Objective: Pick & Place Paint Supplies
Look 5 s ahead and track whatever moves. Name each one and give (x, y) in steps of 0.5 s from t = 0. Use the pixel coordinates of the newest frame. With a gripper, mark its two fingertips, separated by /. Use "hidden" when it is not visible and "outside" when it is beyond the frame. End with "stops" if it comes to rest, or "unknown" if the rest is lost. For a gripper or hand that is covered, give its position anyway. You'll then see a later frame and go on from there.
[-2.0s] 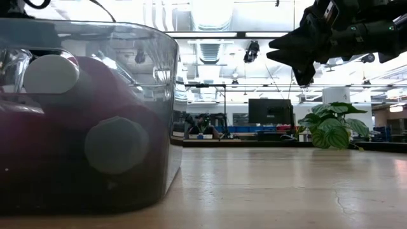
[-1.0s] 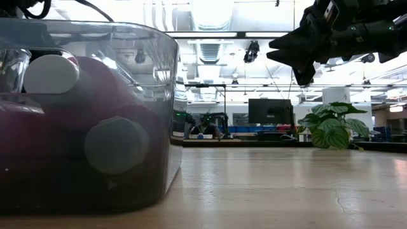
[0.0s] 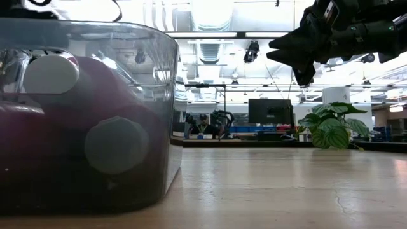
robot's left gripper: outside (95, 77)/(92, 75) (158, 62)/(159, 60) (165, 67)/(166, 65) (166, 63)/(167, 60) stops
robot's right gripper: (268, 47)/(266, 56) (268, 47)/(266, 56) (268, 47)/(266, 56) (268, 47)/(266, 56) (268, 47)/(266, 56) (268, 47)/(266, 56) (268, 39)/(267, 51) (309, 58)/(316, 69) outside outside outside

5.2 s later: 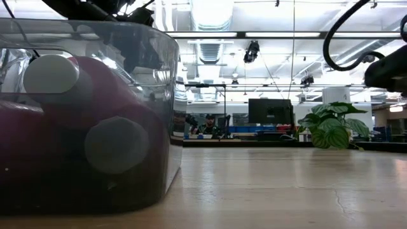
small tan paint tool: hidden hidden hidden hidden hidden (372, 107) (282, 63) (219, 73) (189, 97) hidden hidden
robot's right gripper: outside outside outside outside outside (360, 98)/(361, 98) (269, 37)/(269, 37) (215, 62)/(215, 63) (166, 95)/(166, 95) (136, 117)/(136, 117) (138, 125)/(138, 126)

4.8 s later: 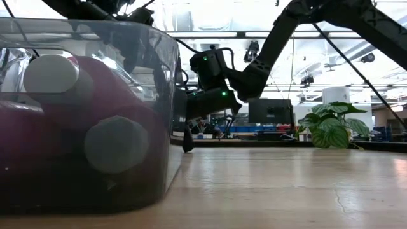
robot's left gripper: (164, 65)/(165, 62) (164, 65)/(165, 62) (164, 65)/(165, 62) (164, 65)/(165, 62) (163, 67)/(164, 64) (163, 67)/(164, 64) (163, 67)/(164, 64) (163, 67)/(164, 64) (163, 67)/(164, 64) (163, 67)/(164, 64) (130, 89)/(134, 85)
robot's right gripper: (137, 124)/(137, 125) (137, 122)/(140, 129) (139, 107)/(142, 113) (180, 83)/(184, 89) (252, 54)/(253, 61) (300, 52)/(298, 57) (315, 60)/(313, 65) (326, 49)/(322, 54) stops

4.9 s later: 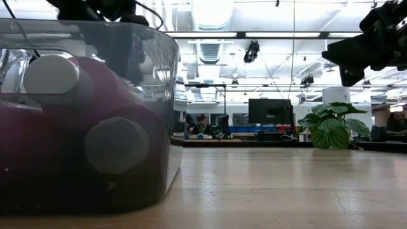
robot's left gripper: (142, 82)/(145, 78) (125, 101)/(130, 99) (124, 131)/(131, 129) (125, 146)/(132, 145) (126, 152)/(129, 152) (129, 147)/(129, 147) (122, 100)/(122, 100) (71, 75)/(71, 75) (62, 95)/(62, 95) (58, 128)/(58, 128) (58, 128)/(54, 127)

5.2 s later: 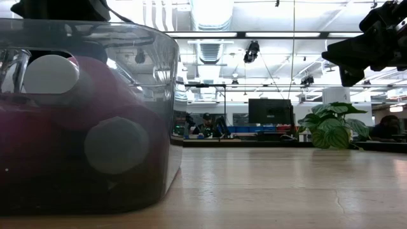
robot's left gripper: (61, 123)/(56, 121) (101, 69)/(100, 66) (105, 8)/(105, 8) outside outside (74, 13)/(74, 13) (75, 35)/(75, 35) stops

